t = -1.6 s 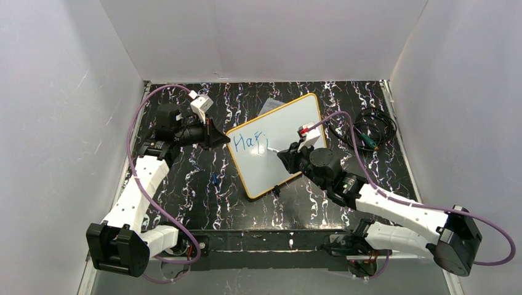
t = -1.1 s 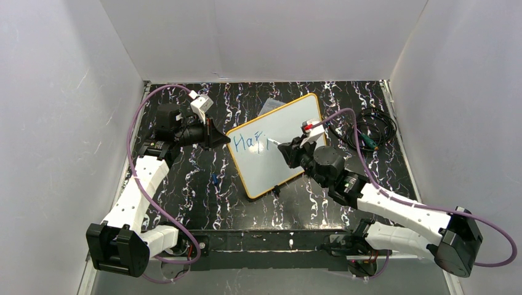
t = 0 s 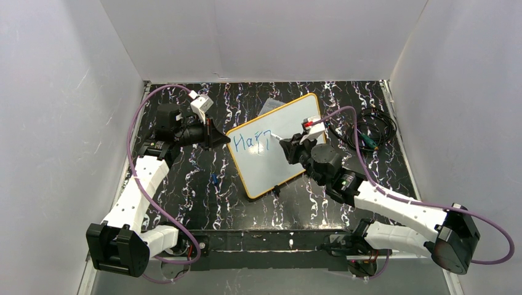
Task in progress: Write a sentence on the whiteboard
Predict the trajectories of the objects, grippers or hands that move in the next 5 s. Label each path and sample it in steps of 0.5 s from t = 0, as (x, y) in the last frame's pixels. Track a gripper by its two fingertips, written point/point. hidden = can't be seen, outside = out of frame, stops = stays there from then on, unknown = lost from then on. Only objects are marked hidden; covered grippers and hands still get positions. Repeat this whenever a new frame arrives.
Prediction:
white marker pen: (278, 138) (274, 143) (279, 141) (283, 139) (283, 138) (282, 140) (282, 143) (283, 138) stops
robot's right gripper: (282, 140)/(285, 140) (279, 146)/(281, 145) (281, 146)/(283, 146) (291, 139)/(293, 139) (286, 142)/(289, 141) (289, 139)/(291, 139) (287, 146)/(289, 145) (290, 140)/(292, 140) stops

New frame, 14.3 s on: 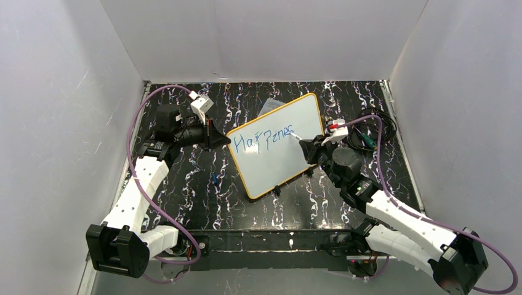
white marker pen: (298, 137) (299, 132) (301, 128) (299, 130) (301, 133) (303, 135) (304, 135) (311, 130) (312, 125) stops
robot's right gripper: (302, 140)/(304, 140) (306, 135)/(308, 135) (305, 132)/(307, 131) (303, 134)/(306, 134) (306, 137)/(308, 136) (306, 138)/(309, 138) (305, 141)/(307, 141) (315, 132)/(318, 132) (315, 127)/(317, 127) (313, 128)/(315, 127) (314, 134)/(316, 134)

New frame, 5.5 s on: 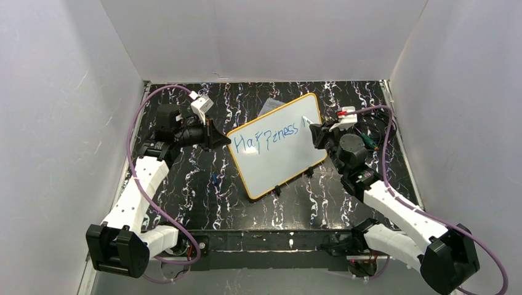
white marker pen: (309, 121) (311, 120) (313, 120) (312, 125) (313, 127) (313, 125) (314, 123) (315, 125) (317, 129) (310, 135) (301, 143)
robot's right gripper: (313, 125)/(315, 124) (318, 121)/(320, 121) (316, 123)/(318, 123) (315, 127)/(318, 127) (316, 131)/(318, 131) (315, 127)/(317, 127) (317, 125)/(319, 125) (318, 127)/(321, 127) (319, 132)/(321, 132) (317, 136)/(319, 135) (299, 152)/(301, 151)

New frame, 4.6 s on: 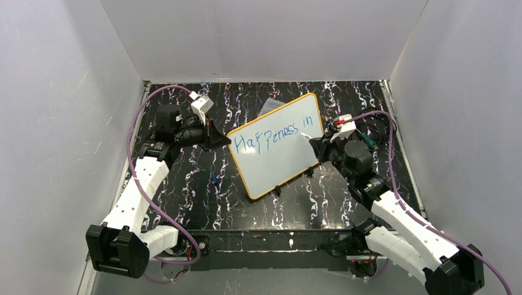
white marker pen: (308, 137) (298, 146) (289, 155) (287, 155) (289, 158) (288, 154) (289, 153) (291, 160) (289, 160) (292, 156) (295, 154)
robot's right gripper: (311, 139)/(313, 139) (297, 155)/(299, 154) (295, 156)/(297, 155) (293, 155)/(295, 155) (295, 159)/(297, 158) (295, 155)/(296, 154) (295, 154)/(297, 153) (298, 161)/(300, 161) (294, 162)/(295, 162) (298, 154)/(300, 154) (301, 158)/(303, 157)

